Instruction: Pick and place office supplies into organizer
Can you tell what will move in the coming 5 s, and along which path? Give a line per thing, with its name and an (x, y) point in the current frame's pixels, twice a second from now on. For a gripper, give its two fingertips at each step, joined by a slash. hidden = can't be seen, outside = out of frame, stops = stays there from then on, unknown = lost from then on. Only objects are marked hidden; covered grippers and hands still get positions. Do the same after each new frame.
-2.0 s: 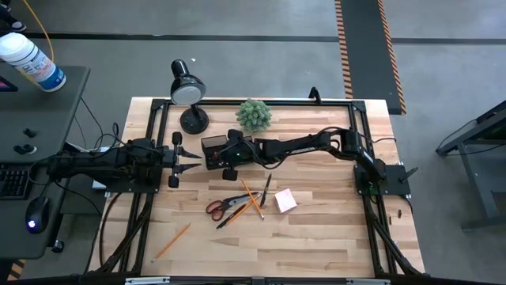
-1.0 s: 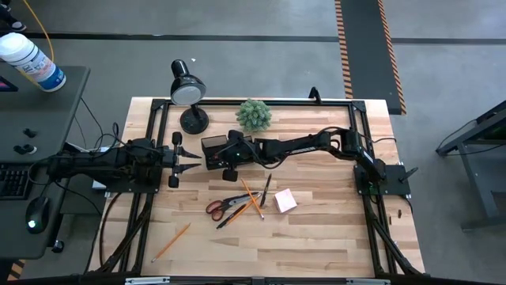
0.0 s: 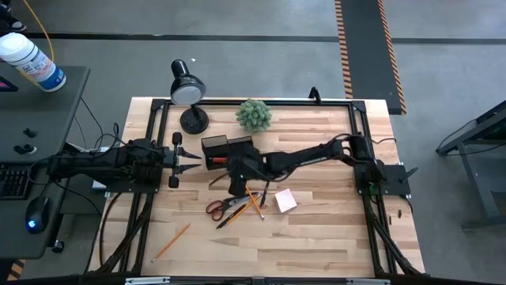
orange pencil with eraser: (252, 198) (252, 198) (252, 198) (252, 198) (252, 198) (255, 197) (241, 185) (217, 156) (219, 132) (217, 129) (213, 131)
robot's right gripper: (230, 176)/(234, 166) (238, 182)/(245, 175) (240, 187)/(246, 180) (242, 186)/(248, 180) (243, 186)/(250, 180) (246, 184)/(247, 183) (236, 173)/(236, 172) (207, 133)/(208, 133) (213, 114)/(214, 113) (213, 116)/(213, 116) (206, 121)/(206, 120)

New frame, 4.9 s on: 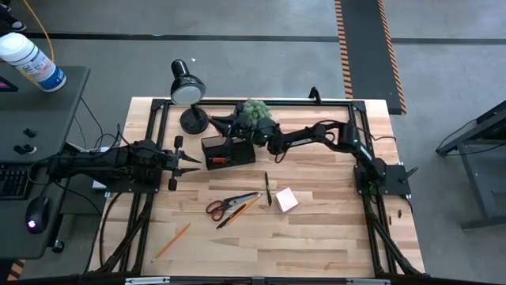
orange pencil with eraser: (215, 131) (204, 133) (204, 142) stops
robot's left gripper: (201, 164)/(201, 169) (201, 165)/(200, 170) (201, 165)/(200, 170) (200, 172)/(198, 177) (199, 175)/(198, 180) (200, 173)/(199, 177) (200, 169)/(199, 174) (200, 163)/(200, 168) stops
robot's right gripper: (209, 119)/(209, 118) (199, 124)/(199, 122) (198, 130)/(199, 124) (201, 160)/(199, 155) (230, 211)/(228, 208) (255, 204)/(255, 203) (261, 186)/(261, 186) (263, 187)/(263, 187) (260, 191)/(259, 189) (259, 196)/(256, 191) (259, 198)/(256, 193)

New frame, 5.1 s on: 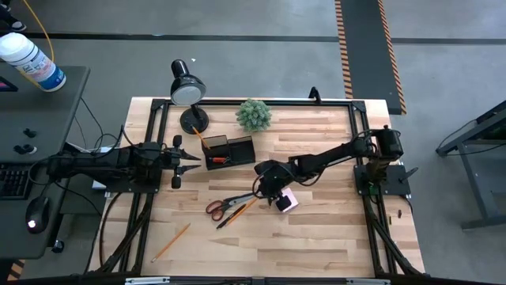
orange pencil: (244, 209) (244, 209) (244, 209) (243, 209) (243, 209) (244, 207) (245, 206) (245, 206) (245, 206) (244, 207) (242, 196)
robot's right gripper: (259, 198)/(256, 193) (259, 198)/(256, 193) (261, 197)/(258, 192) (261, 202)/(259, 198) (260, 205)/(260, 204) (258, 199)/(258, 199) (261, 194)/(261, 194) (265, 200)/(263, 196) (266, 200)/(265, 198) (266, 201)/(266, 201) (261, 205)/(261, 205)

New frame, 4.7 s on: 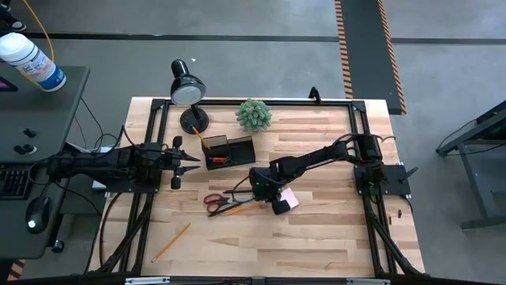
orange pencil: (244, 207) (241, 189) (237, 172) (234, 154) (236, 136) (228, 136) (223, 136) stops
robot's right gripper: (266, 203)/(266, 203) (260, 202)/(260, 202) (258, 183)/(258, 183) (258, 146)/(258, 146) (252, 120)/(252, 120) (243, 121)/(243, 121) (241, 123)/(241, 123) (235, 128)/(235, 128) (237, 129)/(231, 126) (241, 129)/(235, 125) (257, 167)/(256, 163)

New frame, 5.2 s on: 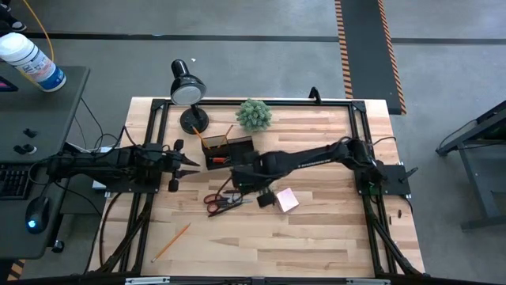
robot's left gripper: (200, 167)/(199, 171) (199, 177)/(197, 183) (192, 191)/(189, 196) (190, 193)/(187, 198) (189, 195)/(186, 200) (188, 194)/(185, 199) (192, 196)/(188, 200) (193, 194)/(190, 199) (203, 188)/(200, 193) (215, 184)/(214, 189) (205, 197)/(204, 202)
robot's right gripper: (252, 183)/(252, 182) (217, 203)/(217, 203) (213, 206)/(212, 206) (200, 217)/(200, 216) (194, 221)/(189, 213) (194, 221)/(191, 213) (227, 204)/(227, 204) (243, 191)/(243, 191) (257, 187)/(257, 187) (271, 189)/(271, 189) (266, 183)/(266, 183)

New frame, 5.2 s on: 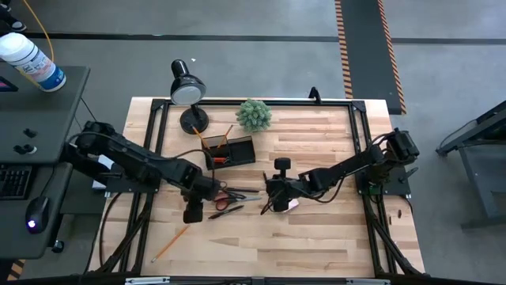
orange pencil: (172, 242) (172, 242) (172, 242) (172, 240) (172, 237) (193, 228) (206, 226) (219, 224) stops
robot's left gripper: (199, 206)/(199, 211) (178, 224)/(180, 228) (181, 226)/(183, 230) (182, 226)/(184, 230) (191, 226)/(191, 226) (219, 224)/(219, 224) (229, 211)/(229, 211) (205, 217)/(205, 217) (198, 217)/(198, 217) (201, 222)/(201, 222) (194, 224)/(194, 224)
robot's right gripper: (265, 182)/(265, 182) (266, 184)/(266, 184) (266, 185)/(266, 185) (266, 186)/(266, 186) (266, 186)/(266, 186) (269, 184)/(269, 184) (278, 182)/(278, 182) (284, 185)/(284, 185) (280, 187)/(280, 187) stops

